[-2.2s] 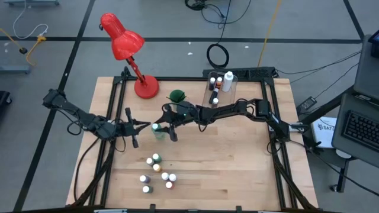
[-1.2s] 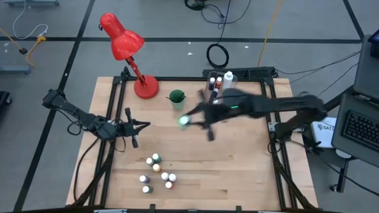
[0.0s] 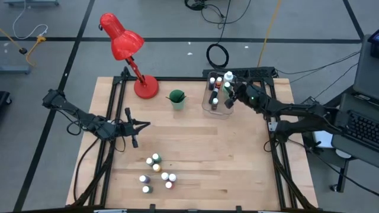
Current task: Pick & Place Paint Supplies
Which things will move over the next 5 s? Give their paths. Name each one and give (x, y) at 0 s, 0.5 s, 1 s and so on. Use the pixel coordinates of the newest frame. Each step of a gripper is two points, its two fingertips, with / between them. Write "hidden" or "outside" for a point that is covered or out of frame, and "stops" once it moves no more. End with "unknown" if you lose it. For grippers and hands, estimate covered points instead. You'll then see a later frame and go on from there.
robot's right gripper: (225, 84)/(228, 81) (226, 80)/(229, 77) (225, 78)/(230, 75) (219, 79)/(225, 74) (222, 117)/(222, 113) (216, 126)/(216, 123) (196, 151)/(195, 149) (178, 172)/(173, 165) (174, 176)/(169, 167) (174, 179)/(169, 170) (174, 179)/(169, 171)

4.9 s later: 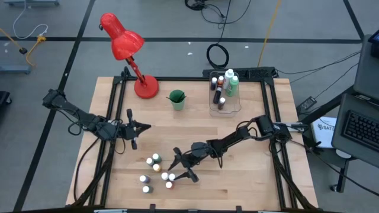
small lavender paint bottle: (172, 178) (172, 178) (172, 176) (172, 173) (172, 171) (202, 125) (225, 100) (231, 96) (231, 95) (228, 96) (225, 99)
robot's right gripper: (174, 179)/(169, 171) (174, 181)/(169, 172) (174, 181)/(169, 172) (173, 179)/(170, 175) (172, 172)/(170, 168) (204, 118)/(204, 113) (223, 100)/(225, 96) (231, 93)/(233, 90) stops

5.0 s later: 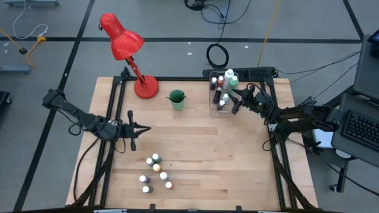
robot's left gripper: (151, 128)/(151, 129) (151, 129)/(151, 130) (151, 132)/(151, 133) (151, 120)/(151, 121) (153, 120)/(153, 121) (152, 146)/(152, 147) (144, 156)/(145, 162) (148, 152)/(148, 164) (150, 154)/(150, 166) (151, 154)/(150, 166) (150, 157)/(150, 165)
robot's right gripper: (228, 92)/(231, 88) (230, 102)/(230, 98) (235, 109)/(235, 109) (236, 117)/(236, 116) (235, 119)/(235, 119) (234, 120)/(234, 120) stops

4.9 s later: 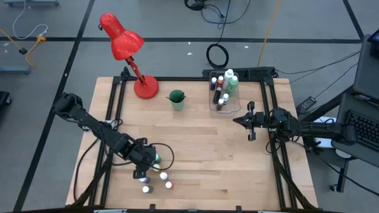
robot's left gripper: (150, 157)/(149, 167) (151, 159)/(150, 163) (151, 140)/(150, 145) (203, 106)/(204, 110) (213, 96)/(213, 100) (214, 101)/(214, 105) (214, 102)/(214, 106) (209, 100)/(209, 109) (175, 117)/(175, 126) (161, 137)/(161, 138) (162, 128)/(162, 128)
robot's right gripper: (233, 121)/(233, 121) (233, 121)/(233, 121) (233, 121)/(233, 121) (233, 120)/(233, 119) (234, 112)/(234, 111) (234, 112)/(234, 112) (234, 112)/(234, 112) (234, 112)/(234, 112) (234, 112)/(234, 112) (233, 118)/(233, 118) (229, 137)/(229, 137)

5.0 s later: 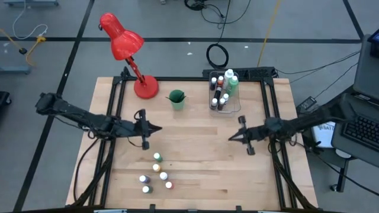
small red paint bottle: (170, 186) (170, 186) (170, 186) (170, 186) (170, 186) (170, 186) (170, 186) (169, 185) (178, 172) (202, 140) (226, 107)
robot's left gripper: (162, 128)/(162, 128) (163, 130)/(163, 130) (161, 130)/(161, 131) (160, 133)/(161, 134) (160, 135)/(160, 136) (160, 134)/(160, 134) (160, 132)/(160, 133) (160, 132)/(160, 133) (160, 132)/(160, 133) (160, 127)/(160, 128) (161, 127)/(162, 128)
robot's right gripper: (229, 137)/(229, 137) (196, 163)/(196, 163) (176, 178)/(174, 171) (170, 192)/(169, 178) (170, 191)/(169, 177) (169, 190)/(167, 176) (168, 188)/(167, 174) (168, 187)/(167, 178) (169, 190)/(168, 185) (196, 144)/(196, 138) (235, 95)/(238, 92)

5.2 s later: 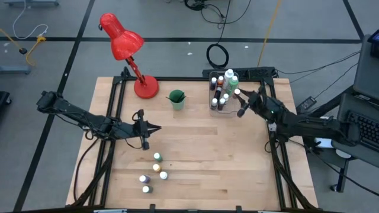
small red paint bottle: (236, 94) (232, 93) (230, 96) (229, 103) stops
small green paint bottle: (158, 157) (158, 157) (158, 157) (158, 157) (158, 157) (158, 157) (158, 157) (158, 157) (159, 157) (166, 150) (191, 123)
robot's left gripper: (162, 127)/(162, 128) (161, 127)/(162, 128) (161, 127)/(162, 128) (161, 127)/(162, 128) (161, 127)/(161, 128) (159, 145)/(159, 146) (155, 150)/(153, 155) (160, 149)/(155, 160) (161, 152)/(156, 160) (164, 150)/(162, 154) (200, 112)/(200, 116)
robot's right gripper: (235, 92)/(238, 89) (231, 90)/(234, 87) (228, 90)/(231, 87) (228, 92)/(232, 88) (228, 110)/(228, 105) (229, 127)/(230, 126) (229, 130)/(229, 129) stops

